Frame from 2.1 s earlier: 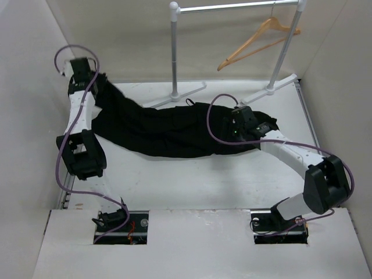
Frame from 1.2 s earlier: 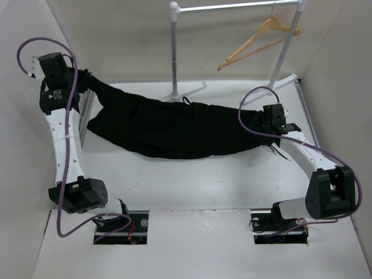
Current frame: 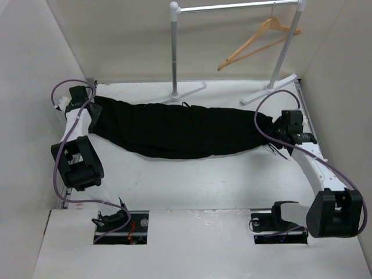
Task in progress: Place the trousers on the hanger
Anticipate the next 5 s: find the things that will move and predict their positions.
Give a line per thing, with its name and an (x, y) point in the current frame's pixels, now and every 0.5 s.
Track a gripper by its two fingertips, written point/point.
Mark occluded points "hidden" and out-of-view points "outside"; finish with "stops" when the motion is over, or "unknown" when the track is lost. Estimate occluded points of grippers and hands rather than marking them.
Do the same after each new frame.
black trousers: (180, 130) (180, 129) (184, 135) (187, 139) (190, 139) (214, 139) (225, 137) (206, 138) (191, 143) (189, 143) (187, 144)
robot's left gripper: (93, 128)/(99, 115) (103, 137)/(106, 128) (101, 146)/(102, 144) (98, 159)/(104, 147) (113, 144)/(120, 133) (134, 142)/(139, 136) (158, 147)/(163, 144) (124, 144)/(127, 138) (111, 138)/(115, 132) (167, 127)/(172, 123) (149, 137)/(154, 134)
robot's right gripper: (264, 134)/(270, 140) (262, 136)/(270, 147) (272, 142)/(273, 142) (282, 138)/(288, 152) (278, 142)/(281, 151) (305, 119)/(305, 120) (290, 91)/(291, 91) (192, 94)/(194, 94) (156, 136)/(169, 135) (222, 139)/(226, 140) (226, 133)/(228, 134)

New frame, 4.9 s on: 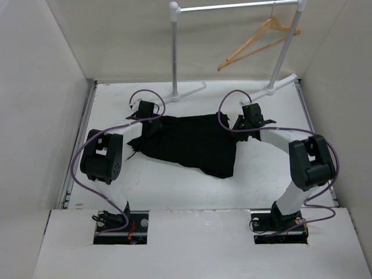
black trousers: (189, 143) (177, 148) (179, 149) (176, 146) stops
wooden hanger: (263, 41) (263, 41) (263, 41) (263, 41) (263, 41) (263, 41) (263, 41) (264, 39) (261, 37) (251, 39) (251, 48)
robot's left gripper: (153, 131)/(159, 128) (136, 139)/(143, 134) (200, 132)/(202, 131) (189, 130)/(193, 128) (190, 122)/(192, 122) (180, 132)/(182, 131) (182, 135)/(184, 134) (182, 135)/(184, 134) (181, 135)/(183, 134) (180, 125)/(182, 123) (184, 91)/(193, 86)
robot's right gripper: (228, 136)/(230, 137) (217, 120)/(224, 124) (224, 157)/(224, 157) (225, 159)/(229, 162) (232, 72)/(233, 72) (239, 48)/(247, 54) (233, 51)/(240, 57) (231, 53)/(234, 56) (229, 54)/(231, 56) (224, 61)/(226, 62) (226, 73)/(229, 74)

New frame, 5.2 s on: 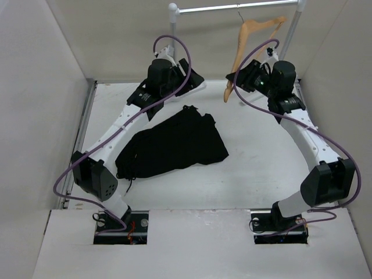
black trousers: (176, 146) (176, 146) (176, 146) (176, 146) (176, 146) (176, 146) (176, 146) (176, 147) (176, 147) (180, 150) (182, 152)
wooden hanger: (251, 48) (239, 78) (230, 99) (222, 118) (217, 134) (219, 139) (219, 139) (215, 139) (201, 143) (182, 146) (179, 150)
robot's left gripper: (193, 84)/(203, 79) (213, 87)/(226, 84) (216, 97)/(226, 96) (220, 106)/(222, 106) (215, 125)/(217, 124) (214, 133)/(216, 132) (212, 134)/(214, 133) (208, 135)/(210, 134) (194, 140)/(196, 139) (176, 141)/(178, 140) (168, 141)/(170, 140)
robot's right gripper: (227, 76)/(229, 77) (223, 101)/(225, 102) (214, 125)/(216, 126) (219, 131)/(224, 132) (225, 129)/(226, 130) (218, 129)/(222, 131) (213, 127)/(219, 130) (214, 136)/(214, 136) (210, 129)/(210, 129) (219, 128)/(219, 128) (225, 137)/(225, 137)

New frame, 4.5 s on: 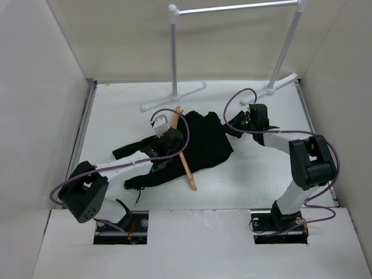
black trousers: (180, 151) (182, 152) (183, 153) (187, 139) (191, 130) (192, 131) (193, 131) (202, 128) (213, 104) (233, 84) (238, 80)
wooden hanger: (181, 146) (179, 150) (179, 150) (186, 127) (194, 113) (196, 113) (196, 112) (203, 103) (220, 74) (245, 47) (252, 45)
robot's left gripper: (176, 141)/(178, 140) (168, 141)/(170, 140) (176, 141)/(179, 140) (186, 112)/(188, 112) (191, 96)/(194, 96) (194, 99)/(197, 99) (194, 98)/(197, 98) (179, 90)/(203, 86) (142, 79)/(164, 70) (152, 122)/(172, 115) (152, 123)/(172, 115)
robot's right gripper: (219, 128)/(219, 128) (225, 137)/(225, 137) (223, 138)/(224, 140) (227, 126)/(234, 132) (199, 128)/(206, 127) (189, 130)/(196, 129) (184, 133)/(187, 133) (191, 119)/(193, 120) (200, 94)/(201, 95) (225, 50)/(226, 53) (226, 55)/(227, 58)

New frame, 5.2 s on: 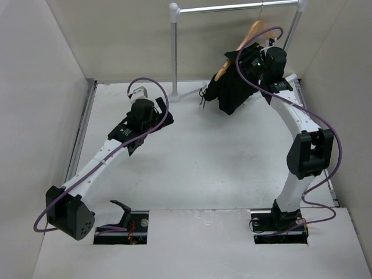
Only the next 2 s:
black trousers: (237, 80) (244, 72) stops
robot's left gripper: (152, 123)/(171, 115) (146, 123)/(165, 114) (152, 128)/(171, 120) (161, 136)/(181, 130) (157, 145)/(177, 137)
robot's right gripper: (226, 54)/(228, 59) (232, 50)/(239, 63) (252, 93)/(264, 105) (262, 142)/(277, 155) (240, 150)/(258, 158)

